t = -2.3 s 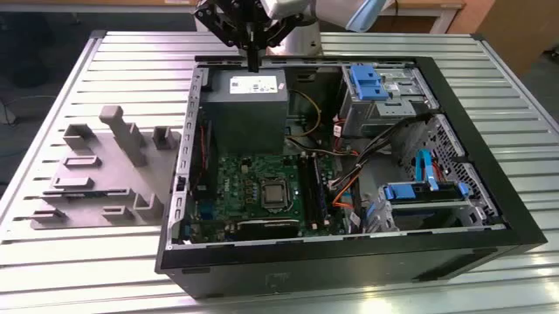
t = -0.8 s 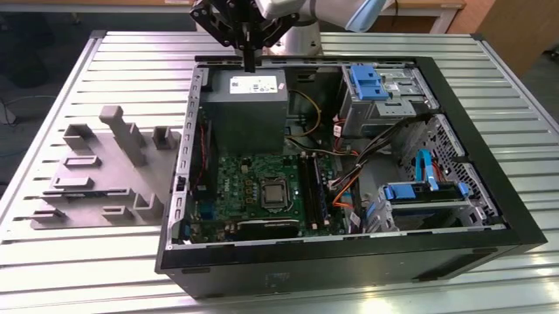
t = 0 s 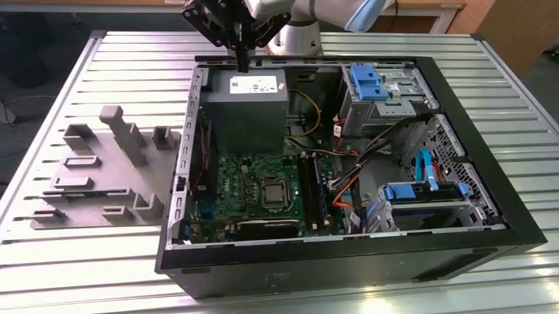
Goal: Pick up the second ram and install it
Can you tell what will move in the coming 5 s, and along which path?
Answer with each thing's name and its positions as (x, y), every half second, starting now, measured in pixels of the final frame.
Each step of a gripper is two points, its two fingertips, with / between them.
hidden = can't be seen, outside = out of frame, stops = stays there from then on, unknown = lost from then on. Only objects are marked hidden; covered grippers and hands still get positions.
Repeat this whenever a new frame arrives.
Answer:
black robot gripper: (240, 72)/(245, 72) (234, 72)/(240, 72) (228, 72)/(233, 72) (222, 72)/(227, 72) (215, 72)/(221, 72) (210, 72)/(215, 72) (204, 72)/(209, 72) (197, 73)/(202, 73) (191, 73)/(196, 73) (184, 73)/(189, 73) (176, 74)/(182, 74)

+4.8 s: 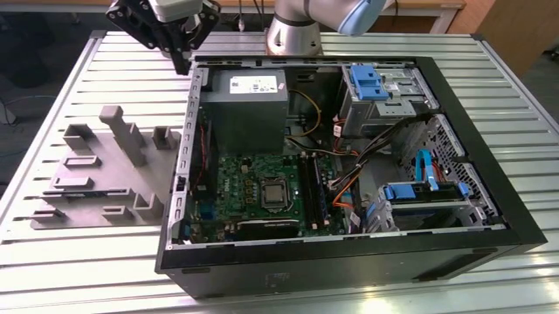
black robot gripper: (179, 74)/(185, 74) (172, 74)/(178, 75) (166, 74)/(172, 75) (161, 75)/(167, 76) (155, 75)/(161, 76) (150, 76)/(156, 77) (145, 77)/(151, 78) (140, 79)/(146, 80) (134, 81)/(140, 82) (128, 83)/(134, 84) (122, 85)/(128, 86)

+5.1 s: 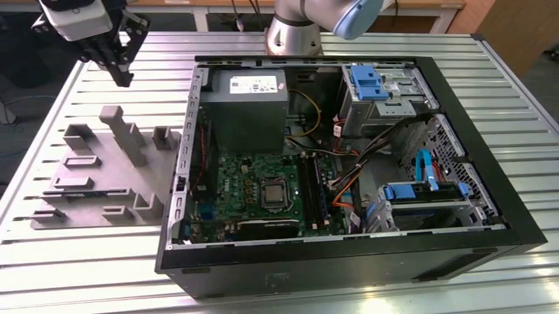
black robot gripper: (121, 85)/(127, 86) (116, 87)/(122, 88) (111, 89)/(117, 90) (106, 91)/(112, 92) (100, 94)/(106, 95) (95, 97)/(101, 98) (89, 101)/(96, 102) (85, 104)/(91, 105) (81, 107)/(87, 108) (77, 111)/(83, 112) (73, 115)/(79, 116)

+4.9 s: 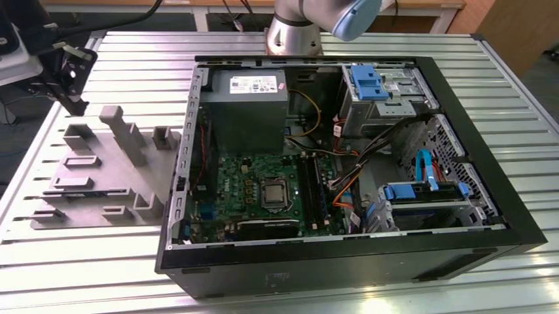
black robot gripper: (74, 114)/(80, 115) (71, 118)/(77, 119) (69, 122)/(75, 123) (68, 127)/(74, 129) (67, 133)/(73, 135) (67, 139)/(72, 140) (66, 144)/(71, 146) (66, 147)/(71, 148) stops

